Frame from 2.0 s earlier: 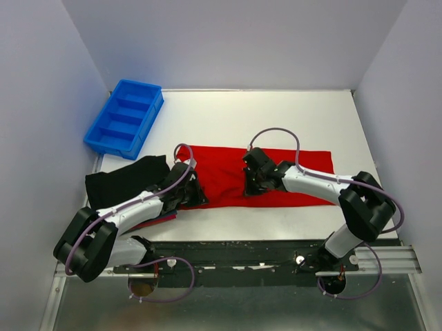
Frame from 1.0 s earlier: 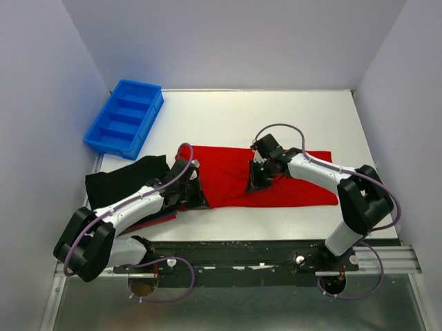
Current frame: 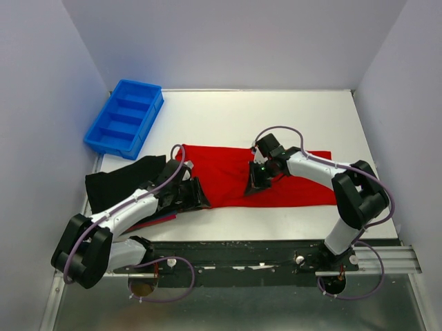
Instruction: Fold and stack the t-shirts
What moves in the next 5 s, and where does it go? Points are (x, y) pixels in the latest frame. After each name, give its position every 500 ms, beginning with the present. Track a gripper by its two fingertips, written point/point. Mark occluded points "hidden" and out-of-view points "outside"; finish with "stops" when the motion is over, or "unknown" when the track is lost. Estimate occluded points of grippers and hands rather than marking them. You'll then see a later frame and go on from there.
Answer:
robot's left gripper: (202, 209)/(211, 205) (209, 207)/(214, 204) (213, 203)/(213, 203) (208, 201)/(208, 201) (202, 212)/(208, 208) (201, 198)/(208, 195) (205, 187)/(205, 187) (204, 176)/(204, 176) (204, 168)/(204, 168) (216, 146)/(216, 146) (246, 124)/(246, 124)
robot's right gripper: (246, 194)/(246, 194) (244, 193)/(244, 193) (244, 193)/(244, 193) (243, 193)/(243, 193) (243, 195)/(247, 196) (251, 182)/(255, 182) (275, 178)/(275, 178) (301, 195)/(301, 195) (305, 199)/(305, 199) (286, 195)/(286, 195) (234, 204)/(234, 204)

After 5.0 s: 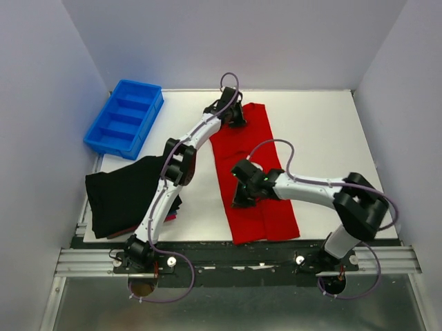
red t-shirt: (253, 174) (253, 174) (253, 174) (253, 174) (253, 173) (252, 167) (249, 162) stops
robot's left gripper: (245, 124)/(245, 124) (249, 123)/(250, 123) (225, 126)/(238, 124) (214, 152)/(226, 149) (212, 153)/(220, 150) (223, 135)/(223, 135) (210, 148)/(220, 143) (208, 194)/(219, 192) (213, 212)/(222, 211) (213, 219)/(221, 218) (217, 220)/(217, 220)
robot's right gripper: (233, 204)/(233, 204) (265, 168)/(267, 169) (275, 154)/(279, 156) (277, 148)/(283, 151) (274, 152)/(278, 154) (274, 149)/(274, 149) (275, 151)/(284, 157) (278, 206)/(285, 208) (281, 222)/(286, 224) (279, 222)/(284, 224) (280, 224)/(280, 224)

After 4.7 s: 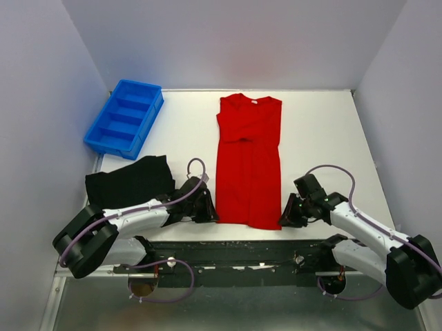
red t-shirt: (249, 162) (249, 161) (249, 150) (249, 141) (249, 139) stops
robot's left gripper: (215, 220)/(220, 219) (215, 220)/(215, 220) (220, 191)/(220, 191) (220, 158)/(220, 158) (222, 142)/(222, 142) (222, 133)/(222, 133) (214, 134)/(226, 128) (206, 160)/(215, 156) (208, 165)/(216, 161) (210, 167)/(218, 164) (214, 168)/(220, 166)
robot's right gripper: (278, 222)/(283, 224) (281, 221)/(281, 221) (280, 189)/(280, 189) (280, 160)/(280, 160) (280, 147)/(280, 147) (279, 137)/(279, 137) (277, 131)/(287, 138) (283, 167)/(289, 170) (279, 173)/(284, 175) (280, 174)/(280, 174) (280, 174)/(280, 174)

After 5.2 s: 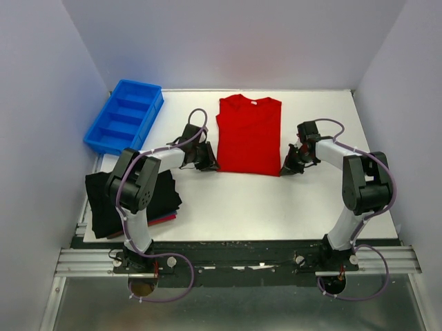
red t-shirt: (249, 136) (247, 139) (247, 156) (249, 156) (248, 148) (247, 148) (247, 148) (247, 148) (247, 148) (245, 150) (241, 150)
robot's left gripper: (217, 169)/(220, 167) (215, 168)/(215, 168) (212, 179)/(212, 179) (214, 147)/(214, 147) (218, 122)/(218, 122) (208, 135)/(224, 127) (209, 135)/(222, 129) (214, 134)/(223, 130) (216, 133)/(223, 130) (219, 132)/(219, 132) (211, 136)/(211, 136)
robot's right gripper: (280, 174)/(280, 174) (282, 173)/(282, 173) (291, 182)/(291, 182) (289, 146)/(289, 146) (284, 129)/(284, 129) (279, 134)/(287, 139) (276, 135)/(286, 140) (274, 133)/(281, 137) (272, 135)/(280, 140) (274, 140)/(283, 145) (270, 139)/(279, 144)

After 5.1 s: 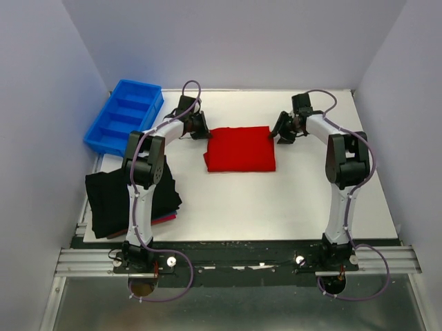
red t-shirt: (240, 150) (240, 150) (240, 149) (238, 141) (233, 134) (203, 152) (162, 173) (148, 184) (136, 193) (130, 196) (128, 201)
robot's left gripper: (211, 136)/(211, 136) (211, 135)/(211, 135) (211, 134)/(211, 134) (209, 135)/(209, 135) (200, 123)/(200, 123) (157, 138)/(157, 138) (103, 168)/(103, 168) (74, 188)/(74, 188) (78, 191)/(78, 191) (68, 194)/(68, 194) (71, 200)/(71, 200)
robot's right gripper: (268, 137)/(277, 142) (265, 133)/(274, 137) (267, 136)/(270, 137) (269, 136)/(269, 136) (274, 126)/(274, 126) (250, 135)/(250, 135) (206, 154)/(206, 154) (179, 172)/(179, 172) (175, 171)/(175, 171) (172, 176)/(172, 176) (171, 182)/(171, 182)

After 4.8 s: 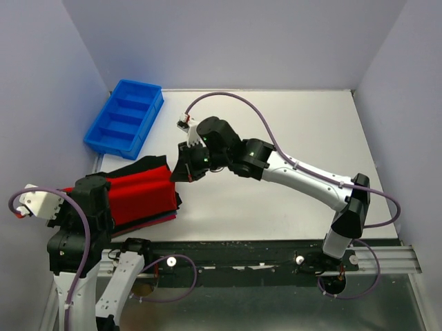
red t-shirt: (126, 199) (130, 201) (133, 196) stops
robot's left gripper: (69, 200)/(69, 200) (76, 201)/(76, 201) (85, 194)/(85, 194) (82, 188)/(82, 188) (70, 188)/(84, 164) (93, 181)/(93, 181) (104, 195)/(104, 195) (87, 186)/(87, 186) (105, 216)/(105, 216) (89, 201)/(89, 201) (89, 185)/(89, 185)
robot's right gripper: (172, 179)/(172, 179) (168, 180)/(168, 180) (164, 168)/(164, 168) (163, 160)/(163, 160) (163, 159)/(168, 158) (149, 192)/(149, 192) (149, 206)/(149, 206) (148, 198)/(148, 198) (142, 167)/(142, 167) (155, 173)/(155, 173) (163, 198)/(163, 198)

